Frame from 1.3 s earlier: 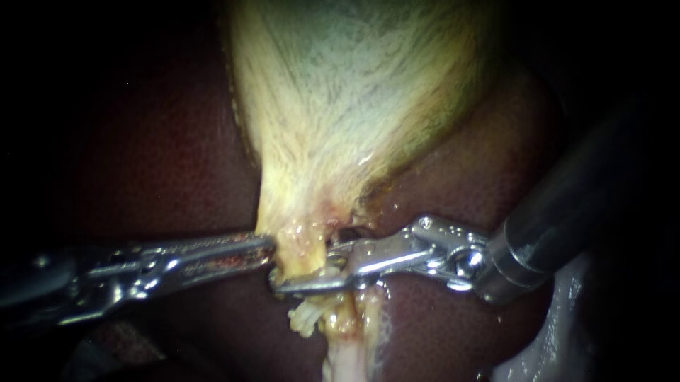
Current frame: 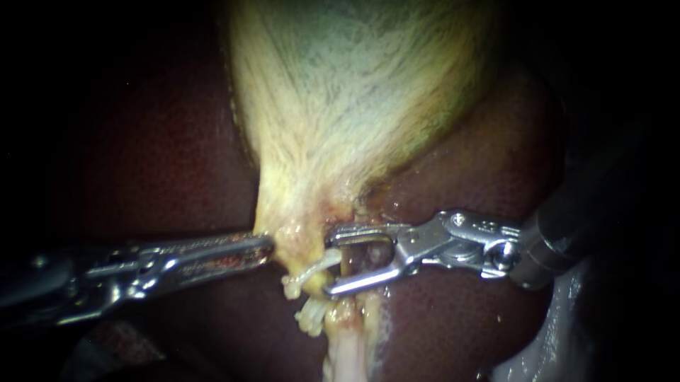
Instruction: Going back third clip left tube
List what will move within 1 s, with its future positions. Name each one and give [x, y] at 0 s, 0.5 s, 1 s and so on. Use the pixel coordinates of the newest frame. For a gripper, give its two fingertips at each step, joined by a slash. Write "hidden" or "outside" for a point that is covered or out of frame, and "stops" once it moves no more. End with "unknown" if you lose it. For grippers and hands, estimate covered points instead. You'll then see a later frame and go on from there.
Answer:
right gripper: [324, 241]/[326, 291] [322, 246]/[333, 300] [411, 208]/[421, 267]

